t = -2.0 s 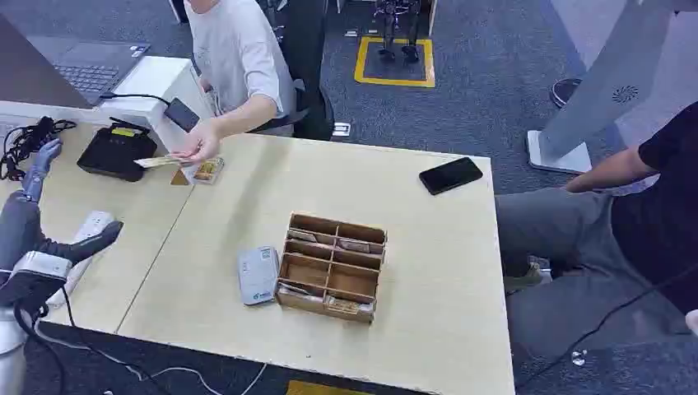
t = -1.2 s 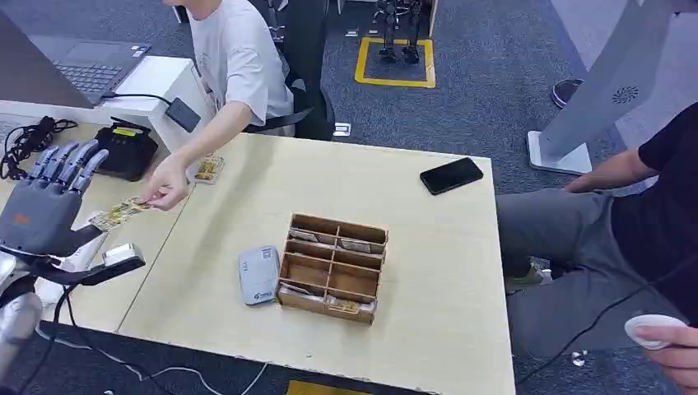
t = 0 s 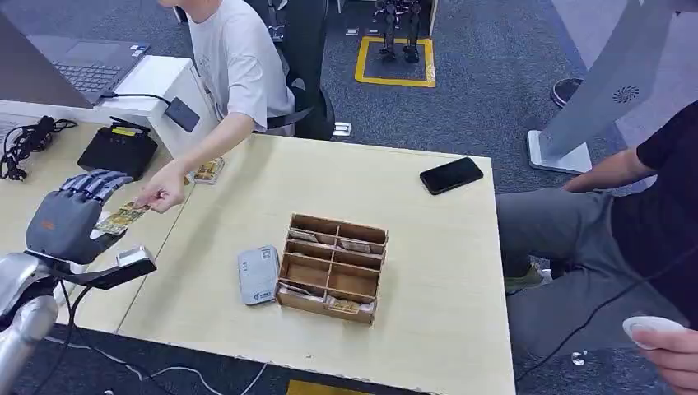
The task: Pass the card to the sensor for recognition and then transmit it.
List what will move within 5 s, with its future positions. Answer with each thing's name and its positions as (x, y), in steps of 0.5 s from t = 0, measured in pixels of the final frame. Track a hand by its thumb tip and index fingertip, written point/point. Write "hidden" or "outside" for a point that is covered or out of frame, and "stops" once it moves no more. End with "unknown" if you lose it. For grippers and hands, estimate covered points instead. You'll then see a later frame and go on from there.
yellow picture card: (121, 218) (122, 211) (152, 220) (184, 238) (217, 258) (229, 264) (236, 266) (234, 267) (232, 270) (222, 282) (226, 280)
white handheld controller: (655, 333) (679, 318) (669, 301) (633, 307) (591, 319) (572, 338) (567, 352) (567, 362) (569, 366) (578, 364) (611, 357)
robot hand: (123, 229)/(132, 178) (120, 212)/(125, 203) (151, 221)/(156, 211) (183, 240)/(185, 229) (215, 261)/(214, 249) (228, 268)/(223, 256) (237, 270)/(230, 259) (237, 271)/(230, 260) (233, 274)/(227, 263) (219, 286)/(213, 275) (225, 283)/(216, 274)
human hand on the left: (135, 206)/(146, 208) (133, 210)/(130, 219) (216, 202)/(224, 220) (229, 208)/(241, 227) (225, 217)/(238, 236) stops
human hand on the right: (663, 324)/(634, 336) (686, 303)/(664, 316) (674, 290)/(639, 300) (636, 297)/(605, 309) (592, 309)/(569, 325) (570, 328)/(553, 347) (564, 342)/(549, 363) (563, 351)/(554, 374) (563, 356)/(556, 379) (574, 355)/(562, 374) (613, 347)/(589, 353)

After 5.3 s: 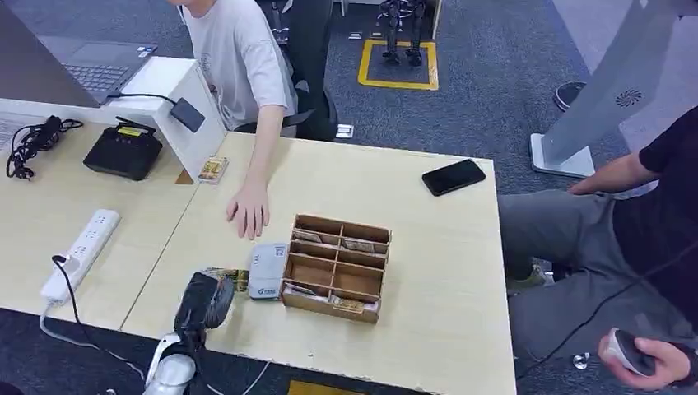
yellow picture card: (228, 279) (217, 264) (183, 208) (166, 171) (180, 167) (225, 166) (232, 175) (219, 175) (209, 175) stops
white handheld controller: (630, 352) (636, 331) (632, 299) (626, 276) (617, 272) (621, 282) hidden hidden hidden (680, 298) (668, 294)
robot hand: (229, 282)/(217, 273) (219, 267)/(203, 260) (184, 211)/(168, 203) (167, 175)/(154, 165) (182, 173)/(173, 159) (209, 181)/(190, 142) (224, 189)/(162, 125) (240, 222)/(197, 145) (240, 271)/(212, 192) (221, 314)/(207, 249) (218, 321)/(224, 270)
human hand on the left: (228, 218)/(241, 237) (230, 219)/(239, 236) (227, 205)/(238, 225) (213, 181)/(221, 197) (202, 161)/(207, 167) (245, 165)/(250, 170) (249, 171)/(248, 178) (227, 165)/(229, 175) (212, 162)/(216, 173) (209, 163)/(211, 173) (208, 164)/(210, 174)
human hand on the right: (637, 342)/(604, 340) (641, 316)/(612, 314) (637, 284)/(608, 288) (630, 262)/(602, 271) (616, 259)/(593, 271) (615, 265)/(597, 282) (696, 264)/(690, 280) outside outside (688, 289)/(664, 295) (679, 287)/(652, 292)

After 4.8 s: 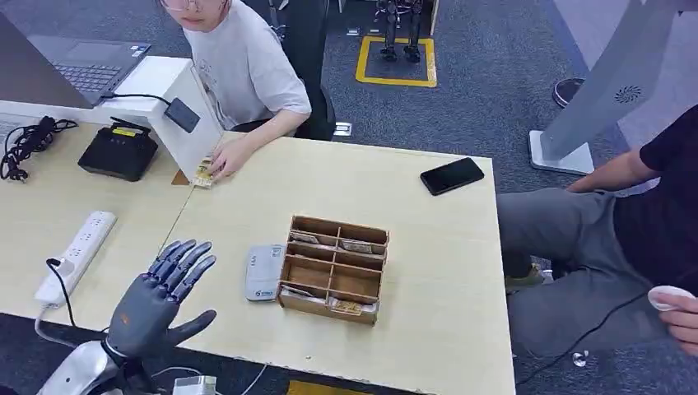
white handheld controller: (672, 298) (663, 288) (646, 268) (625, 252) (610, 260) (605, 268) (602, 271) (603, 271) (606, 271) (607, 271) hidden
robot hand: (215, 313)/(214, 259) (222, 332)/(238, 287) (244, 362)/(268, 319) (274, 361)/(294, 314) (308, 325)/(314, 270) (303, 326)/(317, 274) (295, 322)/(312, 273) (292, 317)/(307, 266) (290, 318)/(303, 265) (289, 312)/(296, 281) (291, 296)/(295, 281)
human hand on the right: (683, 290)/(657, 297) (673, 283)/(646, 285) (654, 264)/(626, 265) (633, 249)/(607, 251) (619, 255)/(591, 256) (614, 264)/(587, 266) (612, 266)/(585, 268) (612, 266)/(585, 268) (614, 266)/(588, 269) (616, 267)/(590, 270) outside

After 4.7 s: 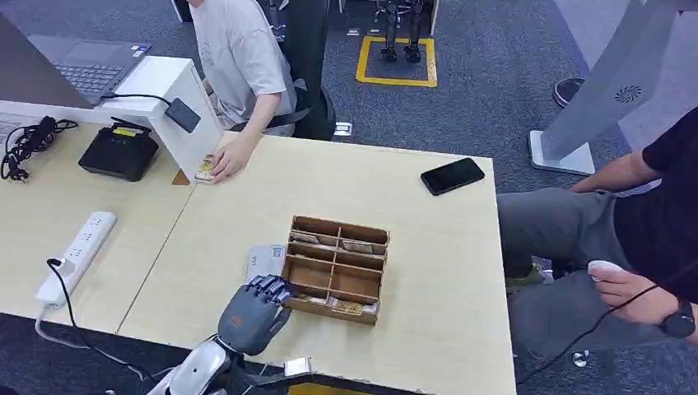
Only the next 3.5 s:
sleeved picture card: (299, 295) (302, 280) (305, 265) (288, 237) (243, 187) (214, 146) (213, 131) (215, 132)
white handheld controller: (607, 272) hidden hidden hidden hidden (606, 247) (598, 248) (593, 248)
robot hand: (289, 307)/(292, 291) (293, 288)/(296, 274) (297, 270)/(300, 257) (280, 240)/(284, 228) (233, 193)/(239, 181) (209, 153)/(212, 141) (214, 136)/(211, 124) (212, 137)/(211, 125)
human hand on the left: (213, 161)/(212, 173) (213, 161)/(212, 173) (214, 161)/(212, 173) (216, 155)/(215, 166) (221, 139)/(220, 147) (223, 127)/(223, 139) (220, 124)/(221, 142) (218, 125)/(217, 136)
human hand on the right: (616, 267)/(590, 271) outside outside outside outside (623, 241)/(596, 248) (616, 242)/(588, 249) (612, 241)/(583, 247)

